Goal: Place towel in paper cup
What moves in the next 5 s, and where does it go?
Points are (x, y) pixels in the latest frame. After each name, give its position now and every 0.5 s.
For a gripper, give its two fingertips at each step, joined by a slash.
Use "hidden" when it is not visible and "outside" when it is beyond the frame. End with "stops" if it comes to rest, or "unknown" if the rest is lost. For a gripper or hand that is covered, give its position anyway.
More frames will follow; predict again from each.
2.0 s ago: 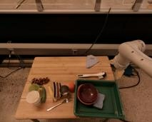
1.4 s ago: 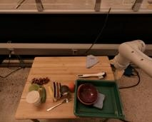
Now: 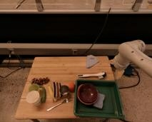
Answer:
gray-blue towel: (92, 61) (92, 61) (92, 61) (92, 61) (92, 61) (92, 61) (92, 61) (91, 61) (90, 61) (90, 61) (88, 63)
robot's right gripper: (116, 80)/(108, 66) (115, 78)/(107, 64) (107, 68)/(101, 56) (99, 64)/(93, 53) (93, 65)/(87, 56) (94, 67)/(87, 58) (94, 68)/(87, 60) (92, 67)/(87, 62) (90, 65)/(89, 64) (90, 63)/(90, 63) (91, 64)/(90, 63)

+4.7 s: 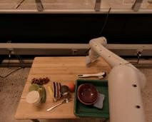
gray-blue towel: (90, 61) (86, 64) (83, 67) (80, 69) (80, 69) (68, 71) (51, 81) (37, 89) (32, 93) (30, 94) (31, 95)
robot's right gripper: (91, 63)/(91, 62) (91, 64)/(90, 64) (85, 68)/(84, 67) (82, 70)/(81, 69) (82, 70)/(81, 69) (69, 71)/(68, 70) (52, 78)/(51, 77) (39, 89)/(37, 89) (33, 90)/(32, 90) (32, 91)/(30, 91) (31, 93)/(30, 93)

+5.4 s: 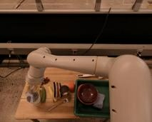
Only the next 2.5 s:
gray-blue towel: (32, 96) (33, 96) (33, 96) (33, 94) (34, 93) (34, 93)
robot's right gripper: (32, 94)/(30, 94) (33, 93)/(32, 93) (34, 94)/(31, 94) (41, 91)/(26, 92) (45, 89)/(25, 88) (46, 88)/(26, 86)

